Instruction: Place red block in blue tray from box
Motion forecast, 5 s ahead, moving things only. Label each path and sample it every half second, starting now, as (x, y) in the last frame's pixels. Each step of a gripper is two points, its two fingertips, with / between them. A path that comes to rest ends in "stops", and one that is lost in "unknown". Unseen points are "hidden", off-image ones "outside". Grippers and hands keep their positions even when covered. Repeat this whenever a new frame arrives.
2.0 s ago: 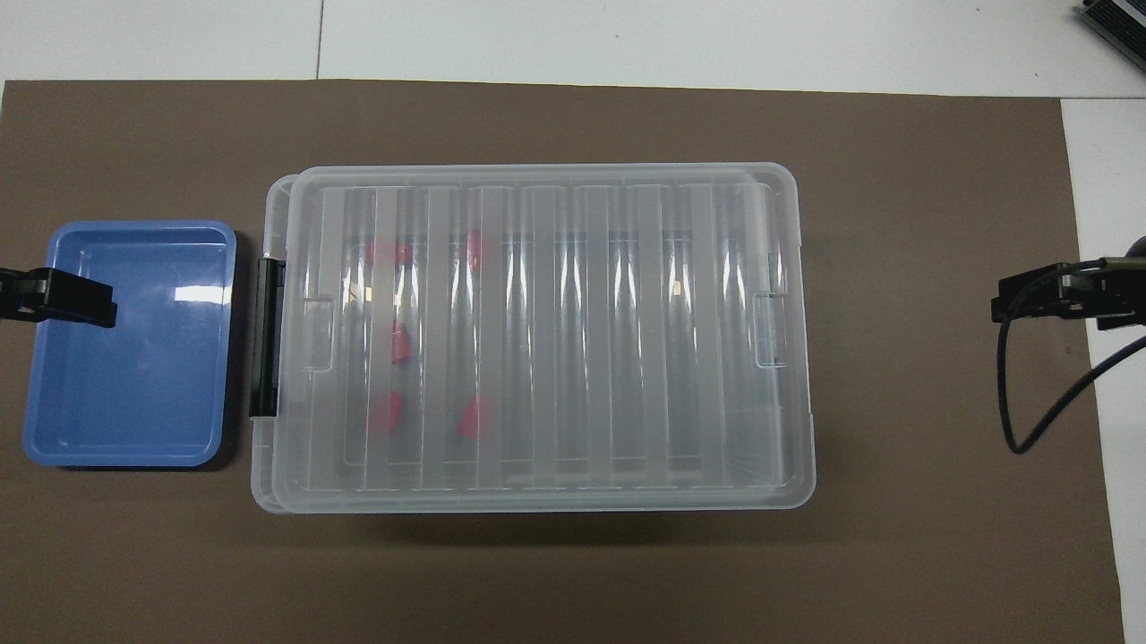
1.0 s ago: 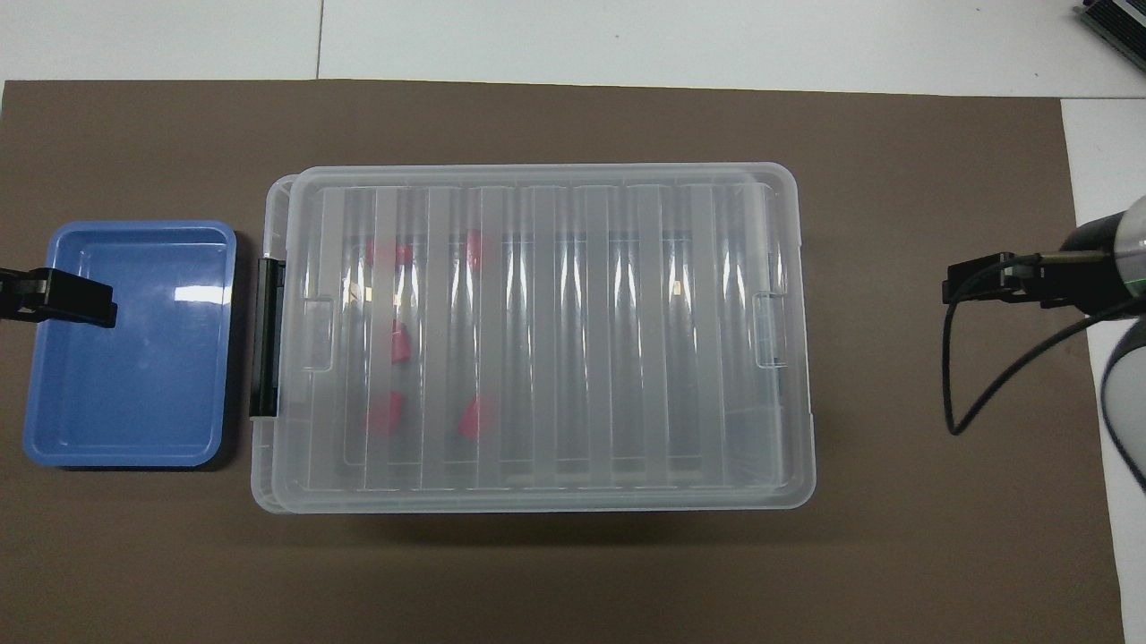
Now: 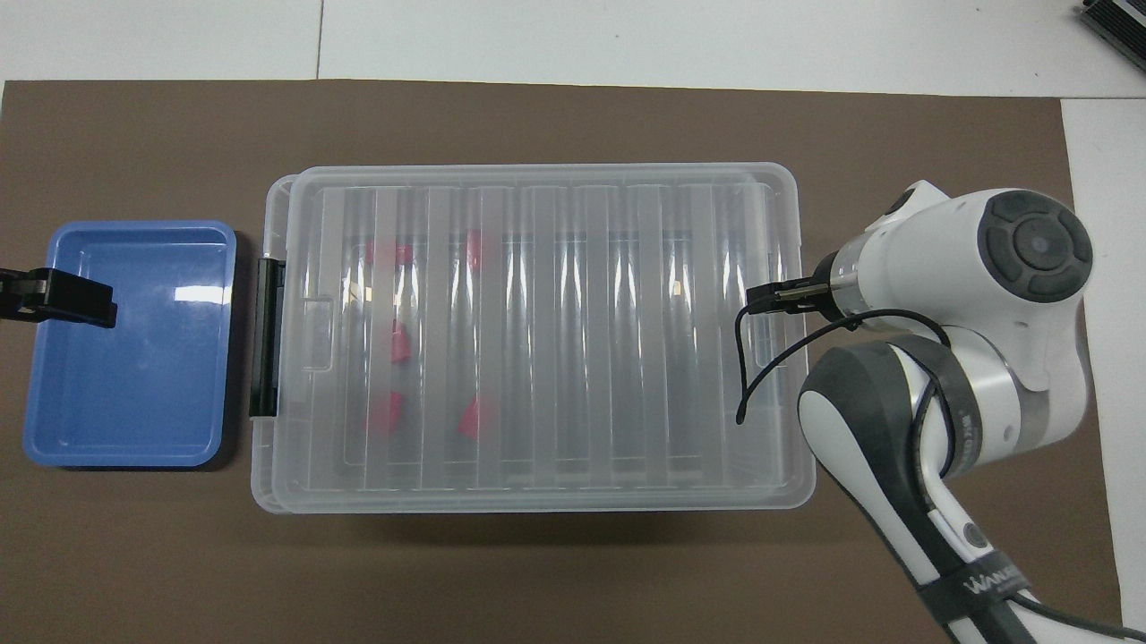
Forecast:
clear plastic box lid: (543, 336) (544, 336) (555, 336) (580, 335) (611, 334) (643, 336) (662, 336) (676, 336) (699, 336) (709, 336) (715, 336)
robot's left gripper: (101, 313)/outside (101, 313)/outside (101, 313)/outside (101, 313)/outside (113, 314)/(5, 312) (166, 314)/(59, 312) (245, 298)/(144, 323) (289, 308)/(199, 345) (307, 312)/(224, 353) (337, 302)/(262, 349) (393, 314)/(325, 352)
robot's right gripper: (836, 296)/(763, 303) (842, 297)/(771, 305) (866, 291)/(794, 300) (891, 289)/(818, 295) (920, 291)/(847, 295) (959, 297)/(884, 301) (973, 300)/(897, 304) (994, 304)/(917, 308) (1013, 306)/(935, 309) (1025, 308)/(947, 311) (1030, 309)/(951, 311)

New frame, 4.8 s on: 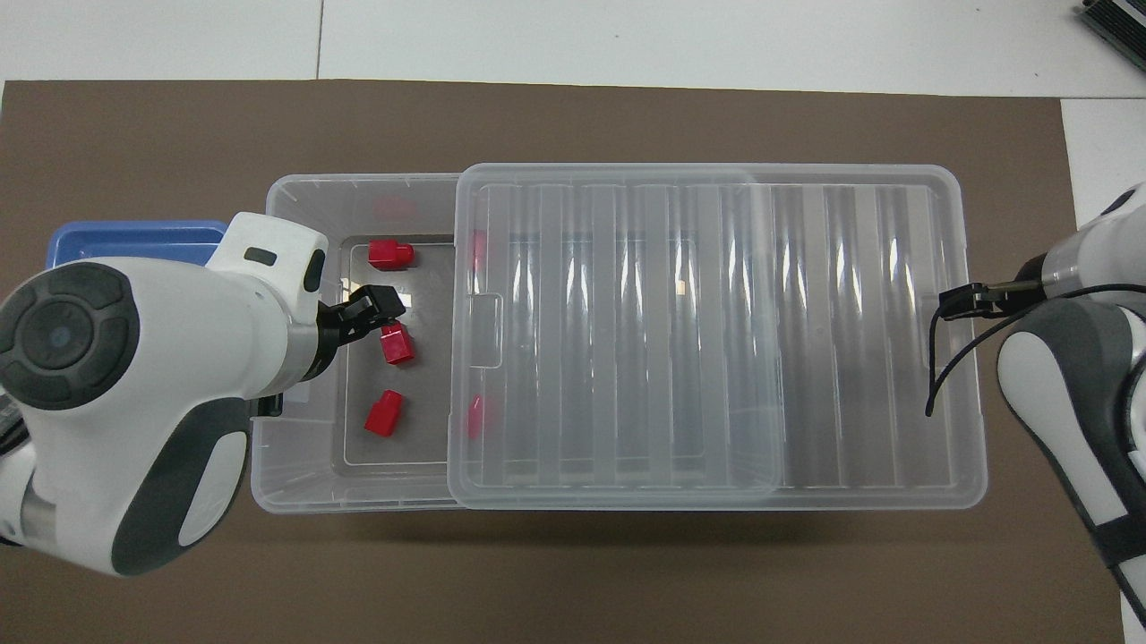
red block: (398, 342) (398, 342) (398, 342) (398, 342) (398, 342) (398, 342) (398, 342) (398, 336) (391, 318) (355, 324) (227, 321)
robot's left gripper: (382, 313)/(310, 354) (402, 321)/(335, 354) (408, 314)/(340, 338) (411, 332)/(347, 351) (420, 335)/(359, 356) (421, 340)/(362, 361) (414, 344)/(375, 358) (407, 346)/(386, 354) (399, 324)/(374, 333) (371, 333)/(342, 341) (241, 339)/(208, 343)
robot's right gripper: (1029, 309)/(950, 311) (1034, 311)/(954, 313) (1039, 311)/(959, 313) (1093, 310)/(1002, 312) outside/(1047, 310) outside/(1054, 333) outside/(1051, 333) outside/(1051, 334) outside/(1050, 334) outside/(1050, 334) outside/(1050, 315)

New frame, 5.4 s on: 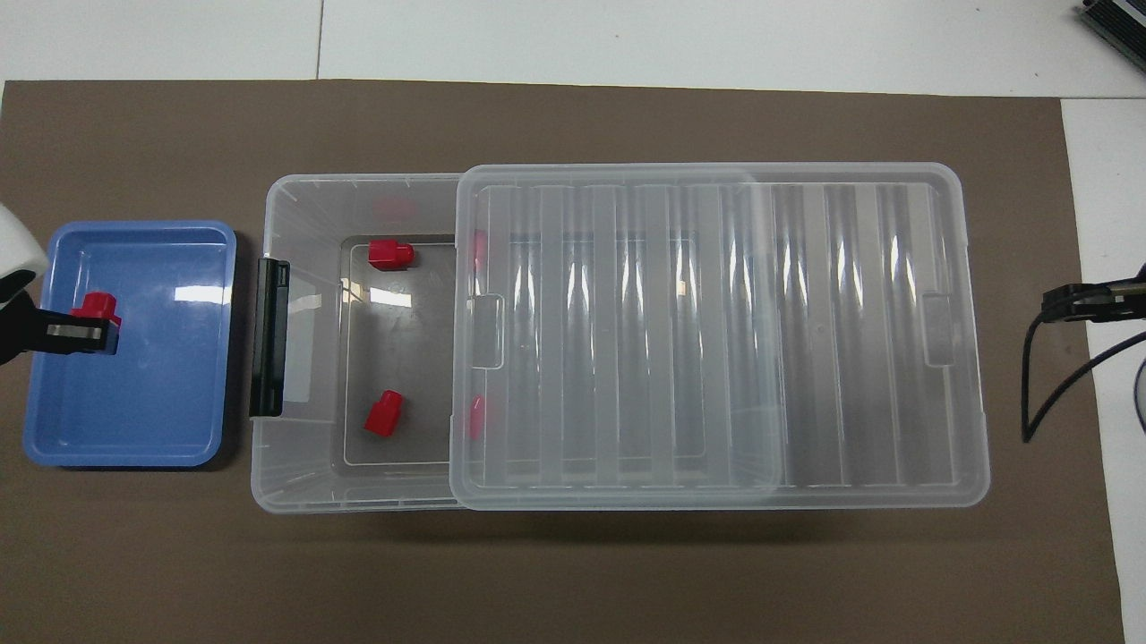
clear plastic box lid: (716, 336) (716, 336) (716, 336) (716, 336) (688, 336) (648, 336) (612, 336) (581, 336) (562, 336) (549, 336) (540, 336)
red block: (97, 313) (37, 322) (51, 320) (68, 322) (123, 315) (140, 316) (138, 316) (138, 314) (149, 312) stops
robot's left gripper: (106, 341)/(72, 340) (21, 349)/outside (62, 342)/(30, 338) (72, 344)/(42, 342) (143, 333)/(117, 335) (157, 335)/(131, 338) (137, 335)/(111, 337) (148, 329)/(123, 330) (160, 325)/(136, 326) (164, 321)/(140, 322) (179, 322)/(126, 323)
robot's right gripper: (1110, 310)/(1050, 311) (1034, 310)/(1033, 310) (1008, 310)/(1007, 310) (981, 304)/(980, 304) (943, 301)/(942, 301) (904, 301)/(904, 301) (865, 302)/(864, 302) (841, 304)/(841, 304) (822, 306)/(821, 306) (816, 306)/(815, 306) (803, 308)/(802, 308)

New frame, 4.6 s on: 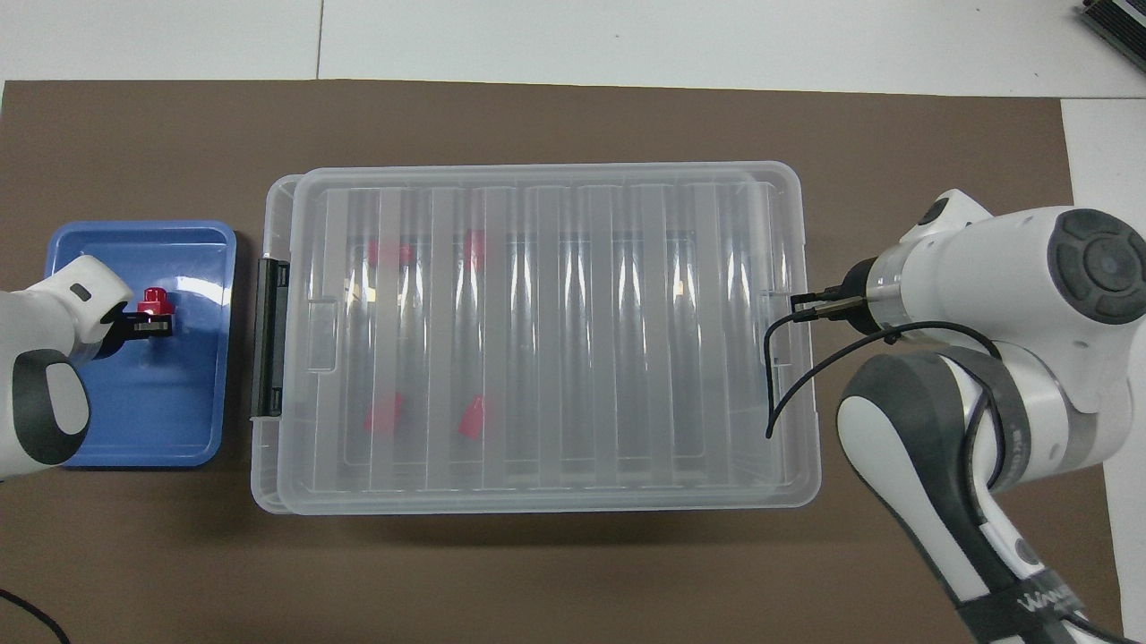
robot's left gripper: (164, 320)/(140, 321) (184, 322)/(121, 324) (180, 319)/(115, 321) (136, 310)/(62, 311) (72, 306)/outside (106, 318)/(13, 321) (192, 347)/(102, 352) (151, 373)/(51, 379) (146, 357)/(44, 362) (140, 348)/(36, 353) (142, 347)/(39, 353)
robot's right gripper: (811, 306)/(811, 306) (803, 308)/(802, 308) (806, 306)/(806, 306) (890, 292)/(889, 293) (1037, 327)/(1035, 327) (1106, 338)/(1030, 330) (1116, 336)/(1018, 327) stops

